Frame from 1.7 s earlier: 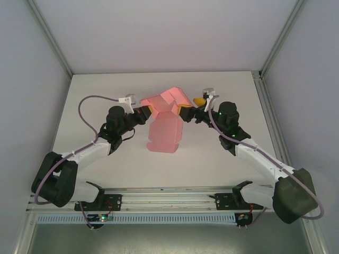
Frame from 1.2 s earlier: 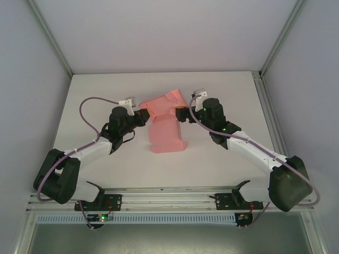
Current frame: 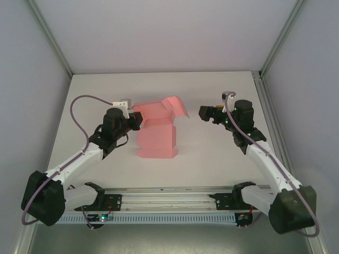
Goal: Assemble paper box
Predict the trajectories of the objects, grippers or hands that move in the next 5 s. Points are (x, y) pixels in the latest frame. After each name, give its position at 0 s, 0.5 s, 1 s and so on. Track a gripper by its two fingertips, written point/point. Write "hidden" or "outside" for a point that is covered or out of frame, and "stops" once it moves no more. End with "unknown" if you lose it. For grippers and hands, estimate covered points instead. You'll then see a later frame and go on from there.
pink paper box: (158, 126) (159, 127) (159, 128) (158, 128) (156, 129) (156, 129) (159, 127) (162, 125) (165, 122) (164, 120) (159, 120)
robot's left gripper: (140, 113)/(141, 113) (143, 113)/(143, 113) (145, 113)/(145, 113) (145, 113)/(145, 113) (143, 113)/(144, 113) (145, 113)/(145, 113) (141, 114)/(142, 114) (144, 114)/(144, 114) (146, 112)/(147, 112) (146, 112)/(146, 112) (146, 101)/(147, 101)
robot's right gripper: (201, 106)/(215, 106) (188, 105)/(193, 103) (180, 111)/(182, 107) (171, 114)/(175, 109) (168, 118)/(173, 112) (167, 118)/(173, 112) (162, 116)/(170, 111) (172, 107)/(174, 106) (177, 100)/(177, 100) (175, 105)/(180, 103) (183, 111)/(202, 102)

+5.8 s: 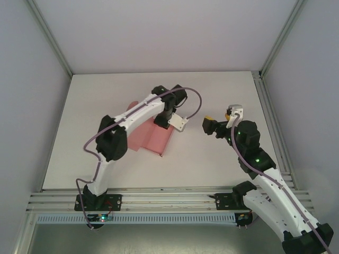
pink paper box: (149, 132) (150, 136) (150, 136) (153, 133) (157, 128) (161, 123) (161, 123) (161, 123) (162, 123) (163, 121) (162, 118)
robot's left gripper: (165, 123)/(165, 124) (176, 119)/(168, 135) (146, 73)/(162, 87) (93, 111)/(114, 106) (96, 109)/(117, 104) (121, 108)/(139, 107) (137, 109)/(148, 111) (140, 109)/(148, 112) (139, 112)/(147, 115) (148, 112)/(148, 112) (148, 106)/(148, 106)
robot's right gripper: (206, 116)/(225, 114) (210, 116)/(229, 116) (182, 123)/(199, 115) (159, 130)/(165, 123) (171, 128)/(172, 127) (174, 134)/(177, 134) (176, 119)/(194, 115) (176, 106)/(187, 100) (177, 110)/(183, 107) (179, 107)/(180, 107) (177, 100)/(177, 100)

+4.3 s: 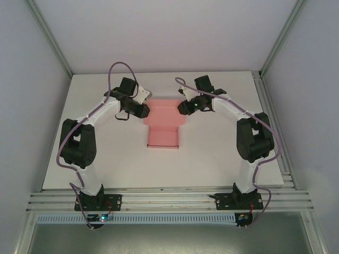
pink paper box: (164, 123) (163, 120) (162, 116) (159, 122) (159, 126) (160, 131) (160, 135) (159, 135) (158, 135) (156, 135) (153, 136)
robot's left gripper: (146, 112)/(148, 113) (147, 109)/(147, 109) (149, 105)/(149, 105) (148, 112)/(148, 112) (147, 116)/(147, 116) (148, 123)/(148, 123) (147, 130)/(150, 130) (131, 130)/(149, 131) (127, 115)/(146, 108) (136, 120)/(149, 116) (136, 121)/(146, 117)
robot's right gripper: (178, 109)/(181, 107) (176, 103)/(176, 103) (176, 103)/(177, 103) (174, 113)/(176, 113) (171, 115)/(173, 116) (175, 125)/(177, 125) (176, 132)/(177, 132) (175, 132)/(176, 132) (174, 131)/(175, 131) (172, 131)/(174, 131) (153, 139)/(167, 132)

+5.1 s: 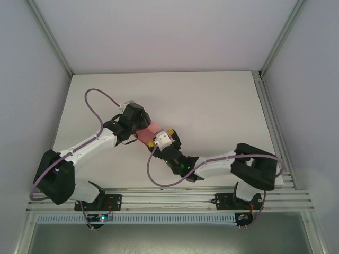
pink paper box: (153, 136) (153, 137) (154, 138) (157, 138) (159, 132) (161, 125) (164, 116) (168, 112) (168, 117) (174, 125) (172, 124)
robot's left gripper: (136, 122)/(146, 118) (136, 123)/(146, 119) (137, 122)/(147, 118) (132, 116)/(150, 113) (123, 120)/(141, 121) (140, 114)/(148, 116) (148, 106)/(148, 106) (153, 102)/(153, 102) (158, 110)/(158, 110) (156, 128)/(159, 129) (136, 123)/(154, 123)
robot's right gripper: (152, 140)/(167, 131) (156, 143)/(170, 128) (176, 135)/(186, 125) (168, 146)/(176, 139) (175, 129)/(175, 129) (177, 117)/(177, 117) (179, 107)/(179, 107) (175, 103)/(175, 103) (178, 121)/(178, 121) (176, 135)/(176, 135) (177, 138)/(177, 138)

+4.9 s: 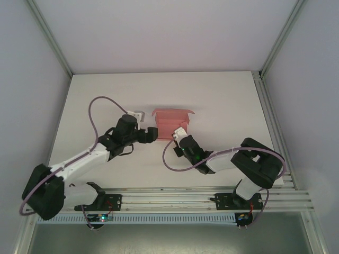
pink paper box: (172, 124) (172, 124) (172, 125) (172, 126) (173, 129) (172, 131) (173, 133) (174, 132) (174, 133) (173, 133) (172, 132)
robot's left gripper: (141, 128)/(156, 129) (137, 99)/(156, 94) (143, 100)/(161, 96) (151, 115)/(167, 109) (158, 120)/(169, 113) (157, 129)/(166, 124) (155, 132)/(164, 130) (156, 132)/(164, 130) (161, 131)/(162, 130) (159, 132)/(160, 131) (158, 131)/(159, 130)
robot's right gripper: (176, 138)/(177, 137) (175, 136)/(176, 135) (178, 116)/(197, 110) (187, 104)/(198, 109) (179, 112)/(187, 118) (180, 127)/(186, 131) (182, 131)/(189, 132) (189, 124)/(199, 125) (185, 128)/(195, 130) (182, 131)/(189, 134) (180, 126)/(183, 129)

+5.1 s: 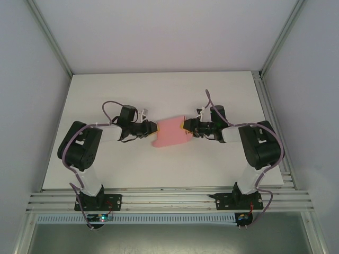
pink paper box: (172, 131) (173, 125) (175, 118) (171, 126) (166, 135) (162, 143) stops
robot's left gripper: (157, 130)/(159, 128) (163, 108)/(176, 124) (167, 115)/(175, 131) (169, 120)/(171, 127) (162, 121)/(164, 128) (156, 142)/(157, 148) (156, 142)/(157, 148) (156, 142)/(157, 148) (156, 142)/(157, 148) (156, 140)/(159, 146) (156, 140)/(159, 145)
robot's right gripper: (180, 126)/(183, 128) (182, 120)/(185, 124) (185, 112)/(186, 118) (185, 113)/(187, 120) (199, 101)/(213, 104) (183, 137)/(188, 122) (181, 141)/(183, 131) (179, 135)/(179, 133) (178, 138)/(178, 135) (176, 132)/(176, 132) (173, 130)/(173, 130)

